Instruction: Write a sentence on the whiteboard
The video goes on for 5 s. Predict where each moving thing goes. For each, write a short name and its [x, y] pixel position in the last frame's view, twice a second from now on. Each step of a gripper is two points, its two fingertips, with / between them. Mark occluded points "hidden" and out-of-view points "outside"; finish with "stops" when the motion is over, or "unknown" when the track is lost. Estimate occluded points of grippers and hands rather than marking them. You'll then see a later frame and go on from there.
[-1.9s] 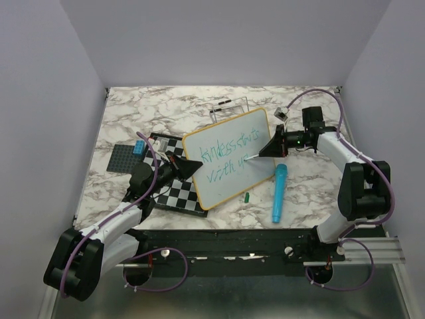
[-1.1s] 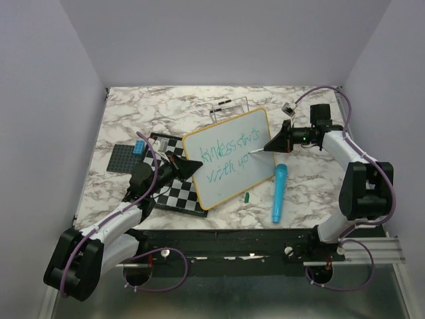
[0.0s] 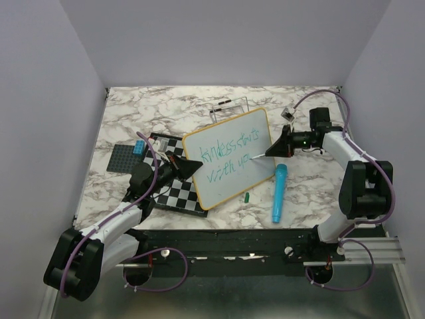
yellow-framed whiteboard: [230, 158] [230, 158] [230, 158] [230, 158] [230, 158] [231, 156] [236, 143] [242, 117] [235, 104] [233, 97] [231, 91]
white marker pen: [266, 154] [269, 145] [270, 152] [277, 151] [279, 143] [282, 147] [286, 156] stops
robot's left gripper: [202, 162]/[202, 162] [202, 162]/[202, 162] [202, 162]/[202, 162] [202, 162]/[202, 162] [203, 162]/[203, 162] [204, 157]/[204, 157] [207, 147]/[207, 147] [212, 116]/[212, 116] [207, 99]/[207, 99] [207, 87]/[207, 87] [205, 81]/[205, 81]
robot's right gripper: [266, 153]/[267, 152] [269, 144]/[270, 143] [269, 149]/[269, 149] [277, 150]/[277, 150] [280, 141]/[280, 141] [283, 145]/[283, 144] [288, 152]/[289, 151] stops

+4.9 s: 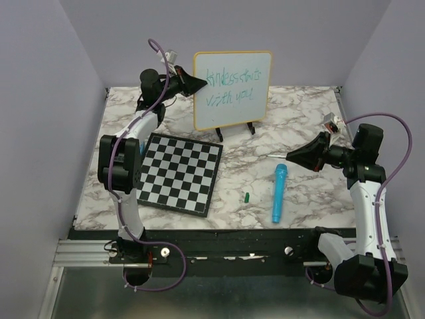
yellow-framed whiteboard: [232, 90] [230, 95] [230, 97] [231, 97] [232, 97] [230, 98] [229, 99] stops
robot's left gripper: [205, 81]/[205, 81] [202, 85]/[202, 85] [199, 88]/[199, 88] [199, 90]/[199, 90] [200, 90]/[200, 90] [198, 93]/[198, 93] [197, 96]/[197, 96] [193, 100]/[194, 101] [192, 99]/[194, 101] [189, 98]/[193, 101] [186, 98]/[192, 103]

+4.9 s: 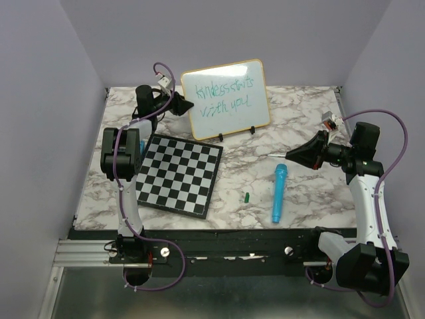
white marker pen: [286, 157] [286, 157] [286, 157] [287, 155] [288, 154] [288, 154] [288, 154] [288, 154] [285, 159] [279, 165] [273, 170]
robot's left gripper: [186, 99]/[192, 103] [183, 100]/[193, 108] [164, 97]/[176, 102] [178, 113]/[195, 114] [223, 187]/[233, 191] [243, 201]/[248, 203] [245, 202]/[249, 204] [248, 199]/[249, 200] [245, 198]/[245, 198] [245, 195]/[245, 195] [243, 194]/[243, 194]
robot's right gripper: [287, 154]/[287, 153] [287, 154]/[287, 153] [287, 154]/[287, 153] [289, 153]/[289, 152] [290, 152]/[291, 151] [290, 152]/[290, 152] [290, 152]/[290, 152] [290, 152]/[290, 152] [289, 154]/[290, 153] [277, 165]/[277, 165] [273, 168]/[274, 168]

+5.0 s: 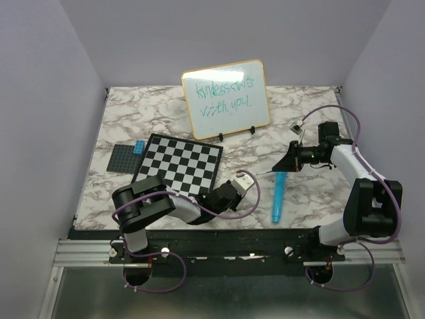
white marker pen: [273, 170] [275, 169] [277, 167] [273, 170] [268, 173] [265, 176] [261, 179] [256, 182] [255, 181] stops
green marker cap: hidden hidden hidden hidden hidden hidden hidden [261, 144] hidden [331, 123] [325, 128]
robot's left gripper: [243, 194]/[243, 194] [245, 194]/[247, 196] [247, 194]/[247, 194] [240, 197]/[240, 197] [240, 196]/[240, 196] [241, 192]/[241, 192] [237, 197]/[237, 197] [235, 194]/[235, 194] [237, 194]/[237, 194] [236, 193]/[236, 193] [230, 182]/[237, 195]
robot's right gripper: [273, 168]/[274, 168] [274, 167]/[274, 166] [276, 167]/[277, 166] [277, 166]/[277, 166] [268, 173]/[268, 173] [264, 174]/[264, 174] [261, 177]/[261, 177] [256, 181]/[256, 180] [255, 178]/[255, 178] [257, 176]/[257, 176] [257, 175]/[258, 175]

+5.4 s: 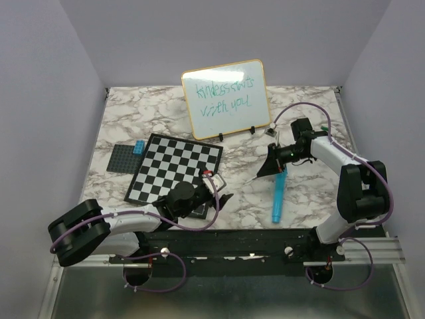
white marker pen: [258, 177] [262, 173] [266, 167] [263, 174] [261, 177] [260, 177] [245, 183] [234, 170] [231, 165] stops
robot's left gripper: [222, 176]/[234, 193] [218, 164]/[233, 179] [217, 171]/[230, 186] [247, 171]/[253, 184] [256, 181]/[259, 191] [260, 184]/[260, 184] [242, 194]/[242, 194] [234, 177]/[234, 177] [230, 176]/[230, 176] stops
robot's right gripper: [258, 174]/[258, 174] [264, 171]/[264, 170] [266, 165]/[267, 164] [262, 174]/[262, 173] [261, 176]/[261, 175] [260, 176]/[260, 176] [281, 147]/[285, 137] [314, 127]/[323, 115] [326, 124]/[332, 113] [323, 131]/[328, 121] [324, 134]/[328, 125]

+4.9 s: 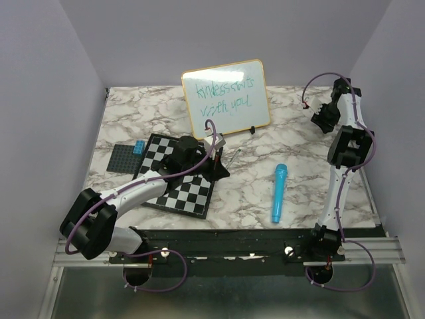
white marker pen: [230, 163] [230, 163] [230, 163] [228, 165] [226, 167] [223, 166] [220, 165] [213, 168] [211, 171] [216, 167] [219, 167]
robot's left gripper: [230, 173]/[230, 173] [229, 174]/[229, 174] [230, 174]/[230, 174] [231, 176]/[231, 176] [229, 178]/[229, 178] [228, 176]/[228, 176] [225, 175]/[225, 175] [218, 179]/[218, 179] [217, 180]/[217, 180] [224, 177]/[224, 177] [230, 179]/[230, 179]
robot's right gripper: [324, 133]/[328, 124] [324, 135]/[326, 132] [317, 149]/[318, 147] [305, 162]/[306, 160] [298, 161]/[299, 159] [295, 154]/[297, 152] [269, 169]/[269, 167] [257, 184]/[258, 181] [255, 176]/[258, 167] [231, 165]/[232, 156] [217, 169]/[218, 166]

